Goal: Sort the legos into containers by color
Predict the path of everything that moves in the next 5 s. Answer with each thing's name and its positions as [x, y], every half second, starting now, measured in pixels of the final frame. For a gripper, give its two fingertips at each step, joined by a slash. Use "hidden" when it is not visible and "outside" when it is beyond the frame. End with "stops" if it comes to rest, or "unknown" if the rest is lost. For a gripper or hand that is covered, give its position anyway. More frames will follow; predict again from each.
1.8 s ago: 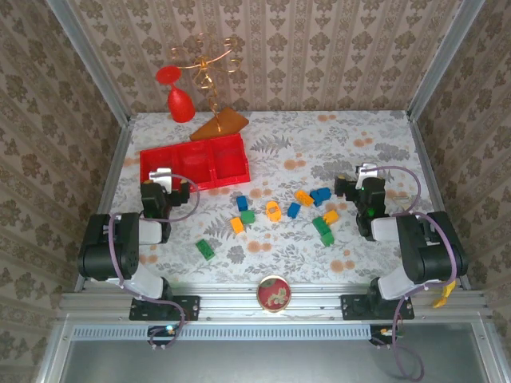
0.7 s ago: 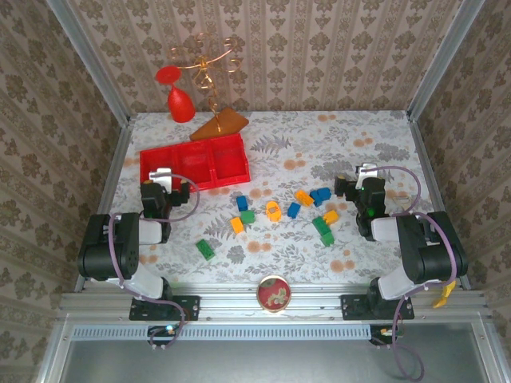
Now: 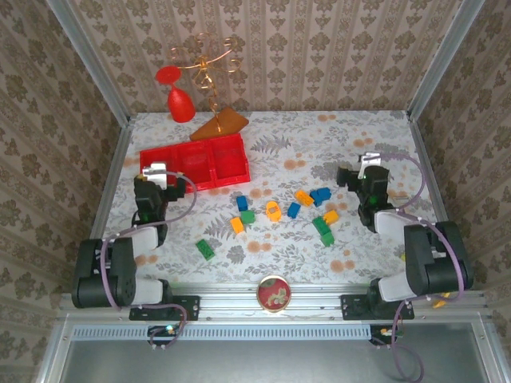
red three-compartment bin: [196, 165] [196, 165] [196, 165] [196, 165] [197, 165] [201, 167] [212, 173] [229, 171] [237, 168] [245, 166] [253, 164]
left gripper: [149, 183]/[173, 183] [145, 176]/[168, 172] [148, 176]/[169, 173] [158, 176]/[173, 174] [167, 176]/[177, 174] [177, 177]/[183, 176] [188, 181]/[193, 181] [204, 177]/[210, 178] [214, 176]/[219, 177] [223, 174]/[228, 176] [232, 173]/[238, 175]
right gripper: [350, 175]/[374, 176] [355, 176]/[379, 177] [357, 184]/[381, 189] stops

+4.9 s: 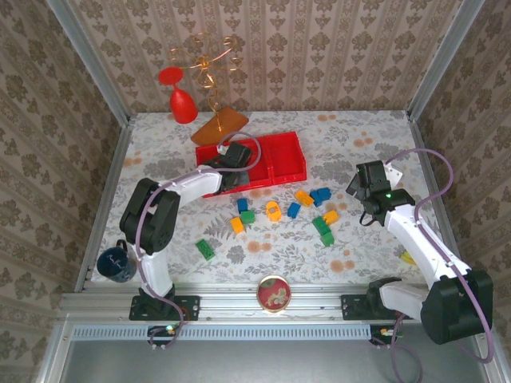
red three-compartment bin: [251, 164] [261, 165] [271, 165] stops
left gripper: [230, 173]/[236, 175] [240, 174]/[246, 175] [250, 174]/[255, 176] [245, 171]/[257, 174] [240, 168]/[259, 172] [221, 182]/[243, 187] [197, 222]/[218, 228] [192, 240]/[214, 245] [195, 243]/[214, 247] [196, 245]/[211, 248] [197, 246]/[209, 250]
right gripper: [357, 183]/[380, 187] [357, 183]/[380, 187] [358, 183]/[381, 187] [357, 184]/[380, 187] [356, 185]/[378, 188] [352, 190]/[374, 189] [348, 195]/[370, 191] [344, 196]/[366, 192] [342, 196]/[364, 192] stops

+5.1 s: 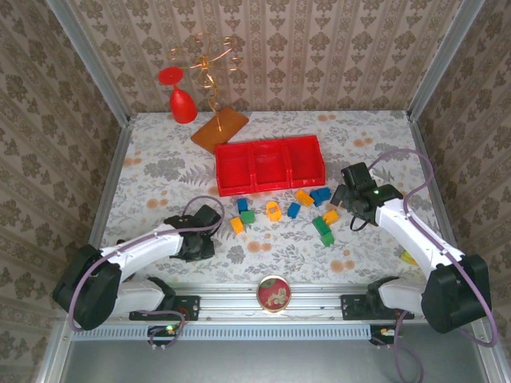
left gripper: [197, 247]/[208, 250] [201, 224]/[212, 228] [213, 192]/[225, 195] [222, 174]/[234, 177] [224, 171]/[237, 174] [218, 170]/[237, 173] [202, 180]/[224, 184] [171, 207]/[194, 212] [164, 214]/[186, 220] stops
right gripper: [339, 196]/[361, 191] [336, 197]/[358, 192] [326, 194]/[348, 190] [315, 194]/[337, 190] [306, 198]/[328, 194] [292, 204]/[315, 201] [273, 212]/[296, 208] [246, 224]/[268, 218] [234, 226]/[256, 219] [227, 227]/[249, 219] [227, 226]/[248, 219]

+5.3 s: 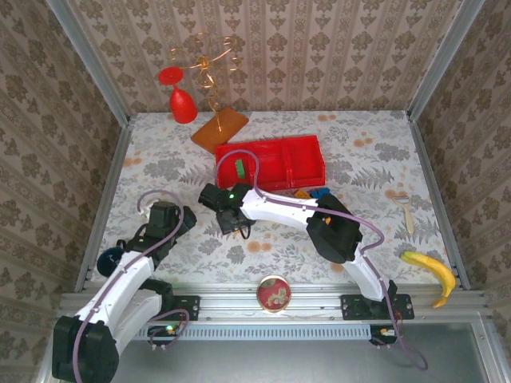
yellow lego: [237, 225] [237, 225] [235, 227] [232, 227] hidden hidden hidden hidden hidden hidden [275, 172]
left gripper: [162, 215]/[184, 222] [162, 215]/[184, 222] [161, 216]/[184, 223] [161, 216]/[184, 223] [161, 216]/[184, 223] [161, 216]/[184, 223] [159, 215]/[181, 219] [161, 215]/[184, 219] [167, 212]/[189, 218] [172, 210]/[195, 216] [178, 208]/[200, 215]
right gripper: [227, 226]/[248, 219] [226, 226]/[247, 219] [224, 226]/[244, 219] [221, 229]/[240, 222] [222, 228]/[238, 222] [223, 227]/[235, 222] [250, 182]/[262, 177] [262, 174]/[274, 171] [270, 175]/[285, 173] [277, 176]/[297, 174] [283, 188]/[304, 187]

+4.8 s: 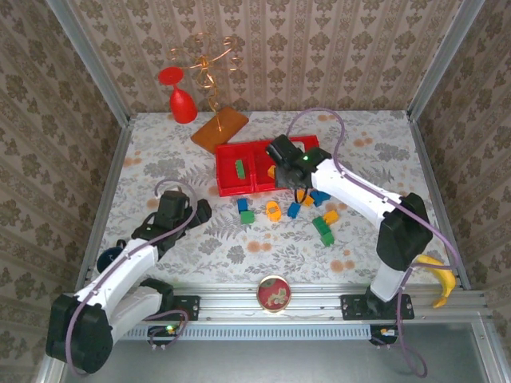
blue lego: [294, 210] [294, 210] [294, 210] [293, 210] [294, 209] [295, 207] hidden hidden hidden hidden [303, 160]
left gripper: [176, 208]/[198, 215] [181, 208]/[204, 215] [181, 208]/[204, 215] [181, 208]/[204, 215] [181, 208]/[204, 215] [182, 208]/[205, 215] [184, 207]/[207, 215] [192, 204]/[214, 212] [200, 204]/[222, 213] [218, 209]/[238, 219] [232, 211]/[251, 222]
right gripper: [282, 177]/[303, 176] [283, 204]/[306, 204] [283, 208]/[304, 209] [285, 208]/[301, 210] [288, 207]/[301, 209] [293, 194]/[306, 195] [301, 166]/[314, 166] [299, 162]/[312, 162] [297, 162]/[315, 162] [304, 168]/[324, 168] [309, 174]/[330, 173]

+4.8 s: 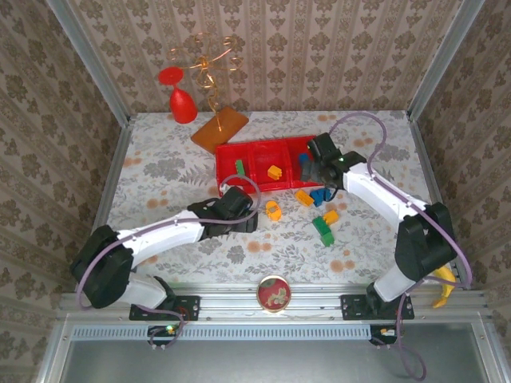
left gripper: [229, 211]/[248, 223] [237, 210]/[255, 222] [242, 210]/[258, 222] [241, 211]/[256, 221] [241, 213]/[253, 221] [239, 214]/[251, 222] [233, 215]/[245, 223] [227, 211]/[239, 219] [223, 195]/[235, 201] [219, 179]/[232, 184] [218, 169]/[231, 173]
right gripper: [308, 172]/[329, 172] [311, 175]/[331, 175] [312, 177]/[333, 177] [313, 178]/[334, 177] [314, 179]/[335, 178] [314, 179]/[335, 178] [314, 181]/[335, 181] [314, 185]/[335, 186] [310, 187]/[331, 188] [307, 189]/[328, 190] [304, 191]/[324, 192]

